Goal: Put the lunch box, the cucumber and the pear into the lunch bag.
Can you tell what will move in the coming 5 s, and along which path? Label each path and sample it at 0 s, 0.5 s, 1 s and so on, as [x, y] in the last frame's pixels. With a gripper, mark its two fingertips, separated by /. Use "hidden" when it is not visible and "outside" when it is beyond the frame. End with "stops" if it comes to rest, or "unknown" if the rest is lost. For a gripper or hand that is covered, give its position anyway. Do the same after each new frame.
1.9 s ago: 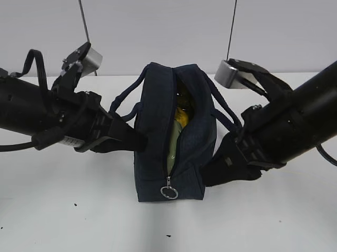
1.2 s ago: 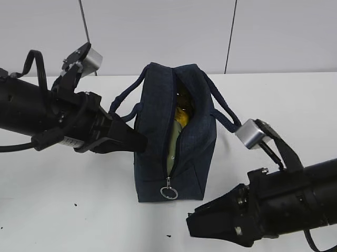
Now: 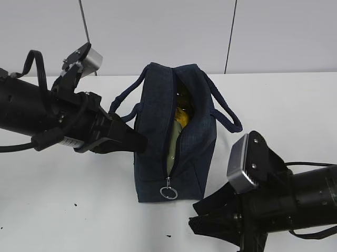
navy zippered lunch bag: [175, 132] [175, 132] [175, 132] [175, 132] [175, 132] [175, 132] [175, 132] [172, 133] [171, 133] [171, 135] [171, 139]
robot's left gripper: [145, 145]/[146, 145] [145, 145]/[146, 145] [146, 145]/[146, 145] [146, 145]/[146, 145] [146, 145]/[146, 145] [146, 145]/[146, 145] [147, 144]/[147, 144] [138, 150]/[152, 153] [138, 151]/[153, 154] [139, 157]/[154, 160] [140, 158]/[154, 161]
robot's right gripper: [192, 224]/[195, 210] [184, 225]/[188, 211] [175, 209]/[179, 198] [167, 206]/[171, 195] [164, 200]/[169, 191] [166, 194]/[166, 193] [165, 195]/[165, 194] [160, 205]/[160, 205] [161, 191]/[161, 191] [162, 183]/[162, 183] [176, 185]/[177, 184]

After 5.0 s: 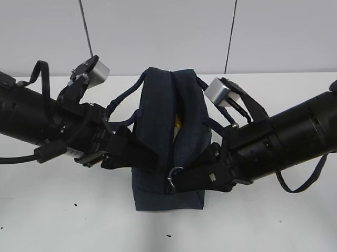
robot's left gripper: [140, 158]/[154, 161] [141, 158]/[153, 160] [141, 159]/[154, 161] [144, 151]/[157, 153] [148, 150]/[150, 150] [148, 152]/[148, 152] [148, 152]/[148, 153] [148, 152]/[148, 152] [148, 153]/[148, 153] [145, 148]/[152, 149] [122, 87]/[135, 76]
robot's right gripper: [175, 183]/[175, 183] [187, 184]/[188, 184] [178, 142]/[178, 142] [174, 126]/[174, 126] [171, 102]/[171, 102] [168, 85]/[168, 85] [173, 65]/[173, 65] [171, 51]/[171, 51] [171, 67]/[172, 67] stops

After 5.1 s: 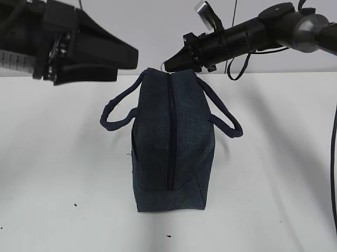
navy zippered lunch bag: [173, 140] [173, 140] [172, 140] [168, 140] [169, 135] [170, 130] [169, 129] stops
robot's left gripper: [120, 71]/[134, 59] [137, 66]/[153, 58] [142, 74]/[157, 71] [151, 84]/[152, 84] [158, 76]/[159, 76] [160, 68]/[161, 68] [160, 66]/[161, 66] [152, 64]/[158, 62] [146, 52]/[157, 50] [114, 30]/[131, 33] outside
robot's right gripper: [169, 67]/[169, 67] [169, 68]/[169, 68] [169, 68]/[169, 68] [169, 67]/[169, 67] [174, 68]/[174, 68] [182, 75]/[182, 75] [183, 74]/[186, 76] [182, 56]/[195, 62] [196, 30]/[213, 32] outside outside

